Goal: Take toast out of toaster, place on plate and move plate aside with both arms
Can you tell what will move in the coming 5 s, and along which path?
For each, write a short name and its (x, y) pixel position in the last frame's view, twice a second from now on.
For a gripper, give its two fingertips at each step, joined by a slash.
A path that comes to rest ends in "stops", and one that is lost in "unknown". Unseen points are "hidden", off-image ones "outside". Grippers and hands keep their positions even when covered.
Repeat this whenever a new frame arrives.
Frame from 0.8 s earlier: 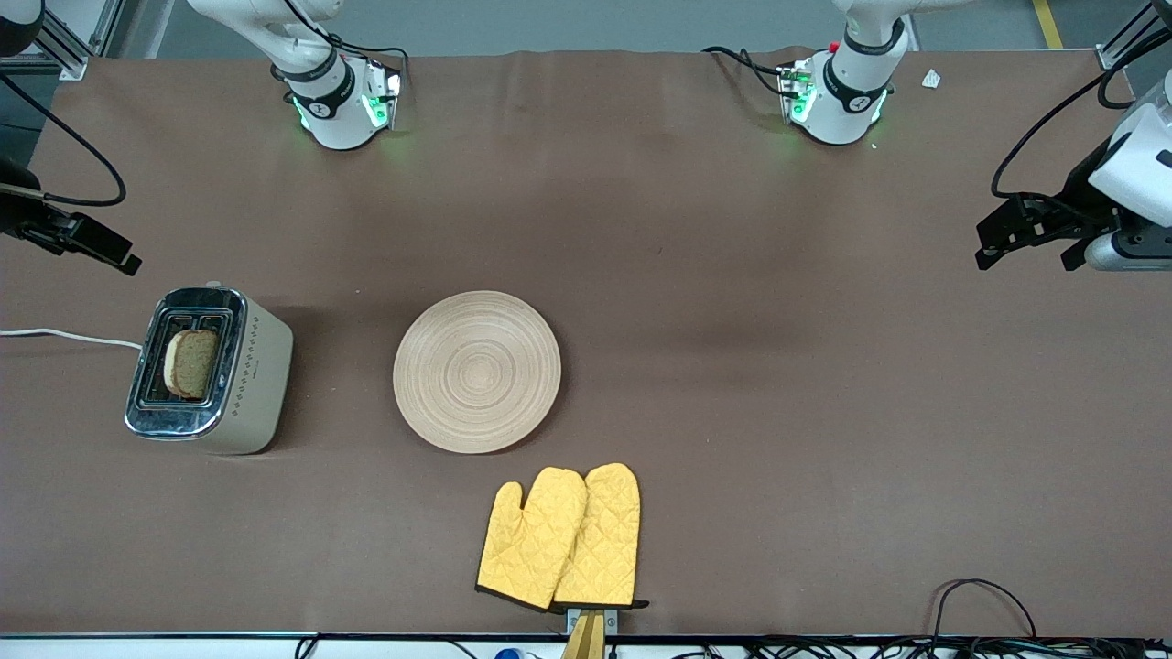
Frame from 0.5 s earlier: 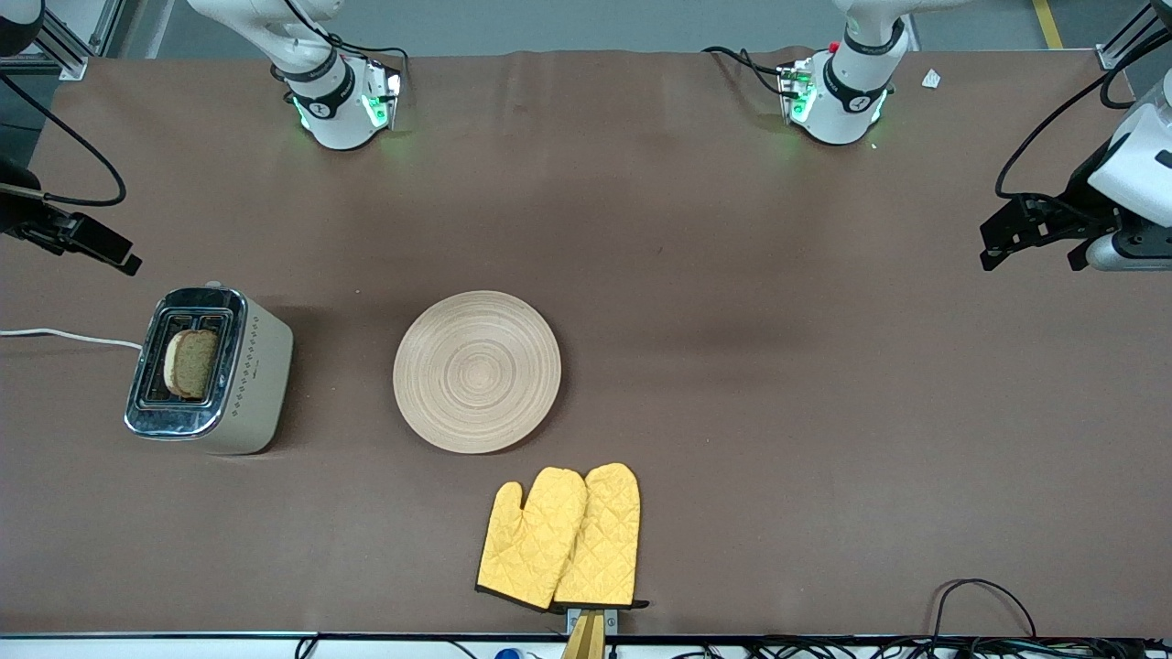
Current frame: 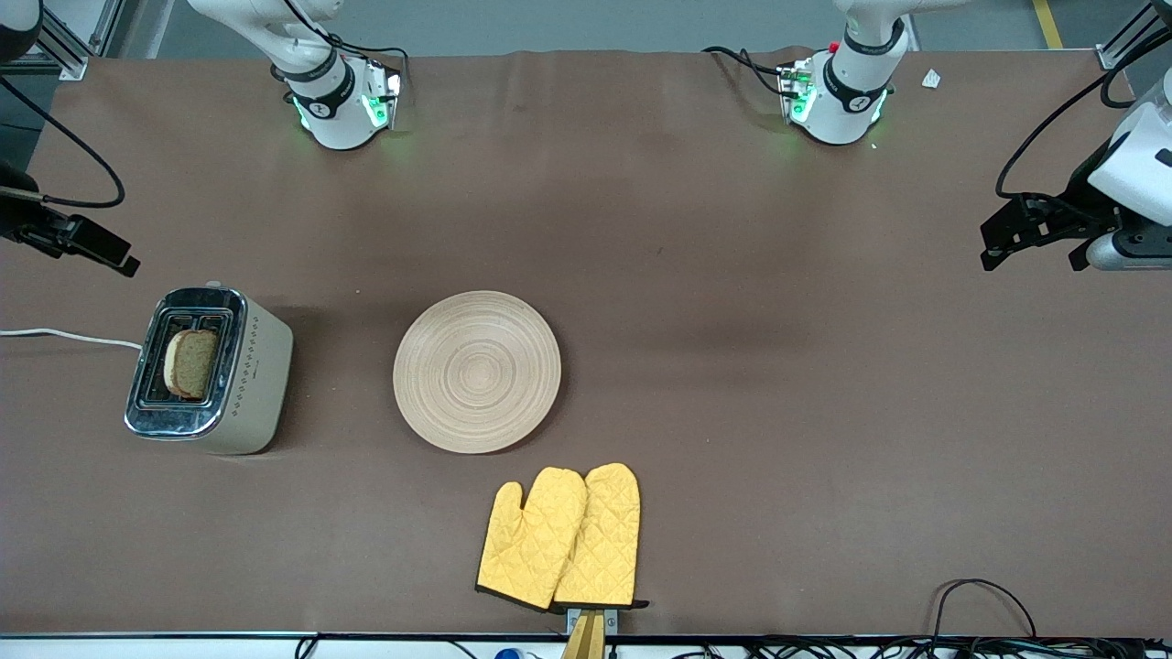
slice of toast: (189, 362) (189, 362) (189, 362) (187, 361) (194, 351) (276, 338) (433, 354) (485, 353) (463, 370) stops
robot's left gripper: (988, 265)/(1069, 265) (987, 265)/(1068, 265) (987, 266)/(1067, 266) (987, 266)/(1067, 266) (987, 266)/(1067, 266) (987, 266)/(1067, 266) (987, 266)/(1067, 267) (987, 266)/(1067, 267) (982, 267)/(1062, 268) (850, 294)/(903, 301) (662, 361)/(699, 358)
robot's right gripper: (64, 253)/(131, 270) (101, 308)/(156, 325) (137, 334)/(189, 348) (165, 351)/(197, 353) (155, 335)/(162, 336) (278, 322)/(283, 322) (414, 337)/(417, 338) (476, 338)/(480, 339) (395, 356)/(424, 355) (256, 340)/(309, 330) (43, 302)/(120, 298)

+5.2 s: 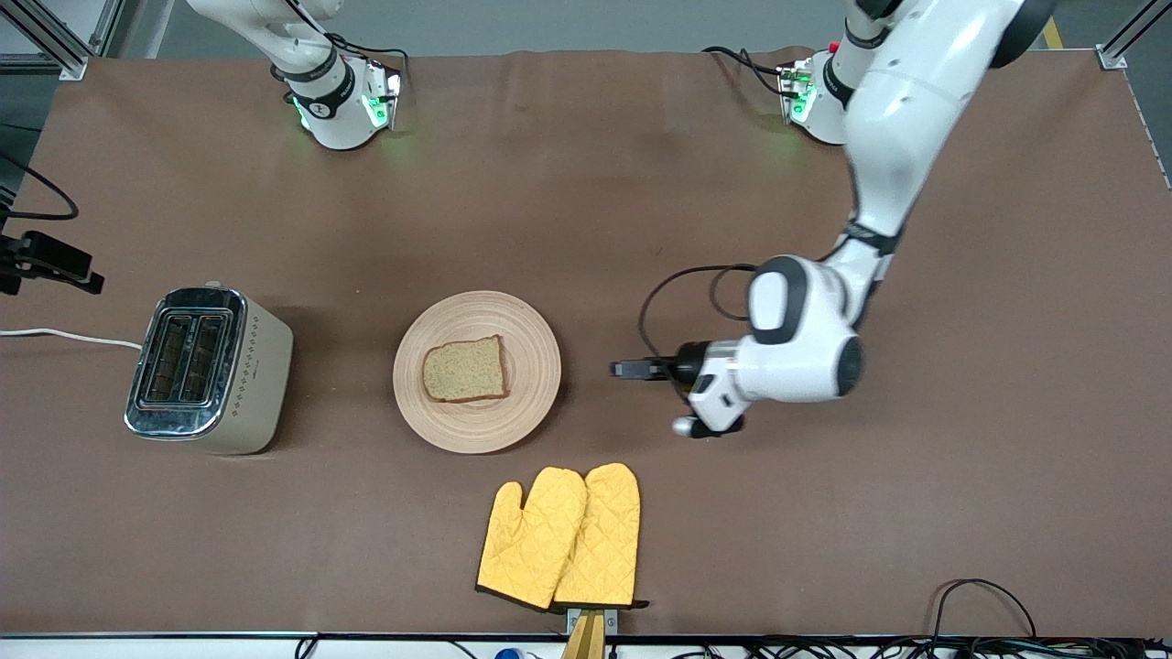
slice of toast: (463, 370) (463, 370) (461, 372) (470, 381) (561, 391) (732, 395) (809, 401) stops
round wooden plate: (476, 372) (475, 372) (472, 373) (482, 383) (577, 393) (750, 399) (826, 403) stops
robot's left gripper: (615, 368)/(653, 366) (534, 371)/(569, 370) (528, 371)/(545, 372) (535, 380)/(539, 381) (651, 405)/(654, 406) (825, 416)/(826, 418) (902, 412)/(903, 414) (899, 410)/(900, 413) (916, 410)/(937, 425) (910, 388)/(966, 411) (958, 307)/(1038, 321)
robot's right gripper: (21, 288)/(98, 287) (23, 259)/(94, 262) (54, 252)/(125, 256) (69, 239)/(141, 242) (54, 205)/(127, 208) stops

